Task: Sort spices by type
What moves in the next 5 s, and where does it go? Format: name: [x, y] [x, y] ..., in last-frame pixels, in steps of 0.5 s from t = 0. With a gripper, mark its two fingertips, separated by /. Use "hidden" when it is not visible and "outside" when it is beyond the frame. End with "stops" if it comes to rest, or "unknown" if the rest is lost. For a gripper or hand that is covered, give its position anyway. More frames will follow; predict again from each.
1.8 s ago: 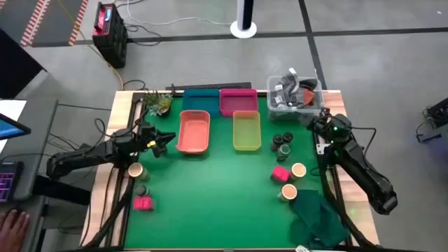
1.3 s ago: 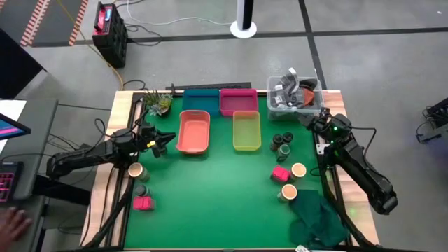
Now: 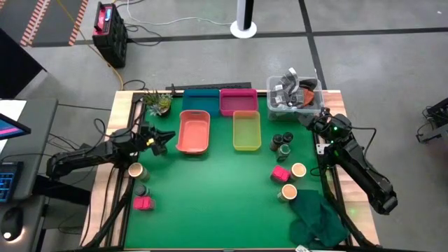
robot's left gripper: [175, 133]/[175, 134] [174, 130]/[174, 130] [166, 116]/[166, 116] [168, 117]/[169, 117] [162, 122]/[167, 127] [155, 138]/[160, 143] [157, 137]/[162, 144] [158, 135]/[163, 147] [156, 139]/[162, 150] [155, 142]/[160, 154] [152, 139]/[153, 152]
robot's right gripper: [294, 112]/[295, 113] [294, 112]/[295, 113] [294, 112]/[294, 113] [294, 117]/[294, 116] [288, 120]/[289, 116] [270, 124]/[271, 112] [262, 131]/[263, 121] [261, 133]/[263, 122] stops

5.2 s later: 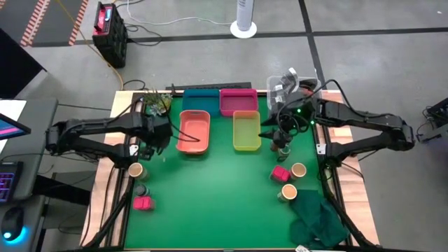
green-lidded spice jar: hidden hidden hidden [153, 128] hidden hidden hidden [193, 123] stops
robot's left gripper: [157, 137]/[152, 150] [156, 138]/[147, 148] [157, 138]/[146, 146] [161, 134]/[153, 140] [165, 135]/[159, 140] [178, 132]/[175, 140] [184, 125]/[182, 134] [196, 116]/[197, 125] [195, 116]/[198, 124] [191, 115]/[197, 123] [192, 107]/[198, 117]
robot's right gripper: [258, 136]/[260, 125] [256, 137]/[259, 126] [256, 138]/[259, 127] [256, 137]/[259, 127] [255, 138]/[258, 128] [256, 135]/[259, 125] [256, 129]/[259, 120] [255, 129]/[258, 119] stops

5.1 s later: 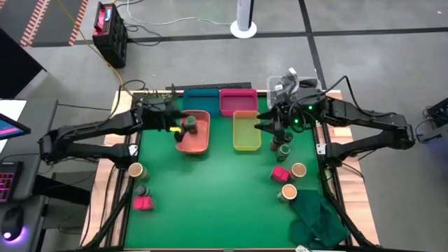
tan-lidded spice jar: [139, 172] [139, 172] [139, 172] [139, 172] [141, 172] [150, 172] [171, 159] [194, 143] [211, 126] [201, 106] [193, 91]
robot's left gripper: [191, 117]/[196, 127] [157, 150]/[160, 161] [142, 160]/[145, 175] [137, 162]/[138, 178] [137, 163]/[134, 178] [143, 164]/[140, 176] [162, 159]/[161, 172] [190, 141]/[190, 152] [206, 115]/[208, 126] [203, 91]/[207, 101] [190, 88]/[196, 96]

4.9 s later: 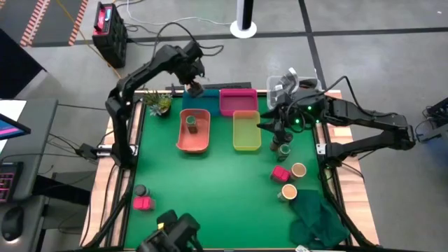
tan-lidded spice jar: [194, 90] [188, 99] stops
robot's left gripper: [190, 84]/[196, 93] [185, 95]/[191, 104] [189, 84]/[197, 95] [190, 105]/[193, 119] [158, 160]/[159, 177] [146, 174]/[142, 192] [142, 178]/[138, 196] [142, 177]/[138, 195] [144, 182]/[137, 198] [141, 183]/[135, 197] [142, 186]/[139, 195]

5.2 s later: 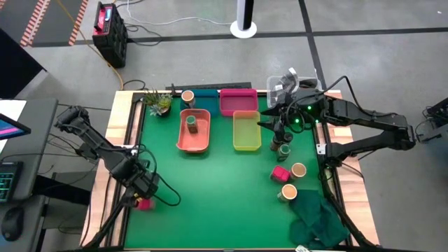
black-capped jar of pale spice: hidden [159, 181] [200, 152] [234, 122] [239, 97] [237, 95] [234, 96] [231, 98] [230, 99] stops
robot's left gripper: [142, 183]/[140, 193] [159, 172]/[158, 181] [202, 149]/[201, 157] [229, 115]/[231, 123] [231, 90]/[236, 96] [234, 90]/[239, 94] [228, 94]/[233, 99] [223, 95]/[228, 101] [221, 95]/[227, 101] [223, 94]/[229, 101] [221, 93]/[225, 102]
robot's right gripper: [257, 123]/[261, 113] [257, 123]/[261, 113] [264, 131]/[269, 123] [271, 139]/[278, 132] [270, 140]/[277, 133] [267, 138]/[274, 131] [267, 137]/[274, 130] [267, 136]/[274, 129] [265, 135]/[272, 129] [265, 136]/[272, 129] [272, 142]/[280, 133]

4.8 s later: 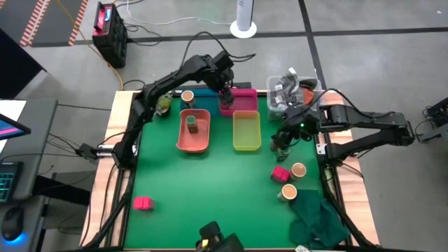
black-capped jar of brown spice: [277, 143] [277, 143] [277, 143] [277, 143] [275, 141] [266, 132] [258, 123] [250, 115] [246, 111] [242, 106] [239, 102]
robot's left gripper: [223, 91]/[228, 98] [216, 101]/[220, 110] [196, 101]/[202, 107] [190, 105]/[197, 113] [190, 105]/[196, 113] [190, 105]/[196, 113] [193, 108]/[198, 117] [202, 123]/[207, 131] [203, 129]/[208, 136] [200, 125]/[206, 131] [197, 116]/[204, 122]
robot's right gripper: [271, 138]/[279, 131] [272, 142]/[278, 131] [273, 146]/[277, 129] [272, 141]/[278, 126] [275, 148]/[280, 133] [274, 146]/[277, 136] [266, 134]/[270, 124] [246, 109]/[251, 101] [240, 103]/[245, 96] [237, 106]/[242, 95] [240, 105]/[247, 92]

